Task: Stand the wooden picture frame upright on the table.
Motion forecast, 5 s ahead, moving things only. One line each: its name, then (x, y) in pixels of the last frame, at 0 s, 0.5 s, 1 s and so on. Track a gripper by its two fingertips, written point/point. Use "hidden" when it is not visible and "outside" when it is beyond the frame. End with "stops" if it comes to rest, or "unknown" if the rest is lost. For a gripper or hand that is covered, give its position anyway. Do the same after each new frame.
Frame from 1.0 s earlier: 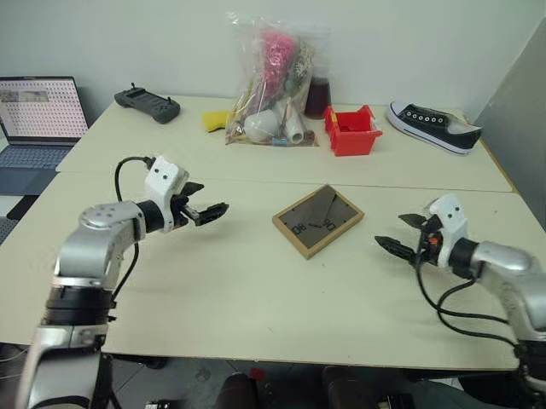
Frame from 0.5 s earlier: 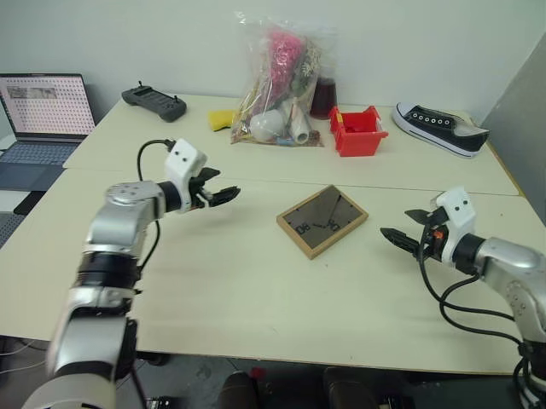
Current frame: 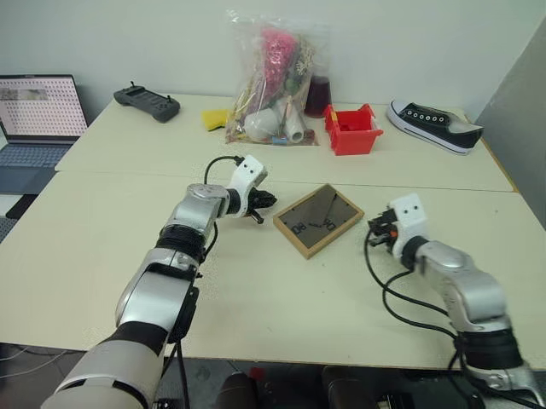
wooden picture frame: (319, 221) (313, 216) (298, 230) (283, 244) (277, 243) (270, 243) (267, 241) (256, 237) (254, 237) (244, 238) (242, 237)
left gripper: (276, 200)/(270, 195) (284, 216)/(281, 211) (259, 241)/(256, 237) (235, 267)/(230, 263) (255, 264)/(250, 264) (271, 264)/(266, 268) (284, 263)/(279, 269) (274, 256)/(270, 263) (270, 254)/(265, 262) (259, 251)/(255, 259) (257, 249)/(253, 258)
right gripper: (368, 225)/(372, 220) (341, 222)/(345, 218) (331, 234)/(335, 230) (322, 245)/(325, 242) (314, 244)/(318, 241) (303, 244)/(306, 241) (296, 245)/(299, 241) (311, 245)/(313, 241) (312, 240)/(316, 237) stops

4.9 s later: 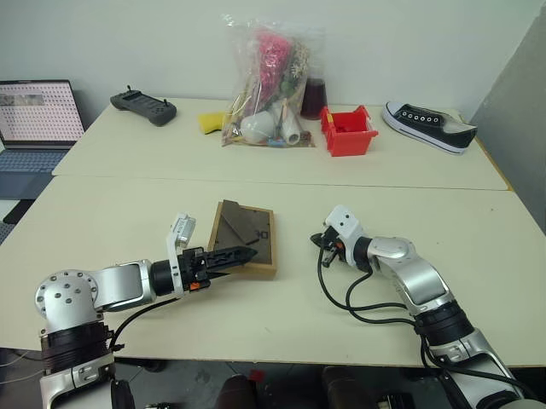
wooden picture frame: (242, 238) (240, 233) (244, 231) (249, 229) (266, 204) (278, 185) (278, 183) (278, 180) (290, 181) (287, 182) (283, 182)
left gripper: (258, 251)/(253, 260) (254, 242)/(249, 252) (255, 243)/(250, 252) (256, 244)/(252, 252) (267, 231)/(262, 238) (274, 221)/(270, 228) (274, 223)/(270, 230) (276, 216)/(271, 223) (290, 212)/(285, 220) (268, 203)/(254, 207) (246, 195)/(223, 195)
right gripper: (310, 239)/(313, 235) (309, 238)/(312, 234) (312, 236)/(316, 233) (316, 235)/(319, 232) (306, 193)/(310, 186) (290, 171)/(297, 159) (306, 184)/(313, 167) (340, 185)/(354, 161) (334, 143)/(322, 174) (323, 167)/(317, 181) (313, 190)/(312, 187)

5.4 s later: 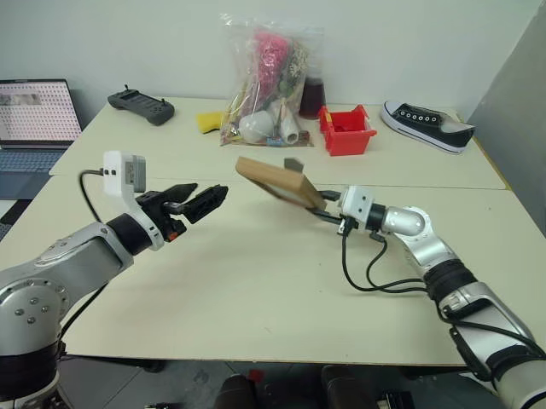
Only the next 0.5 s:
wooden picture frame: (281, 183) (257, 199)
left gripper: (228, 187)/(198, 185) (222, 220)/(189, 209)
right gripper: (304, 209)/(307, 193) (277, 228)/(281, 217)

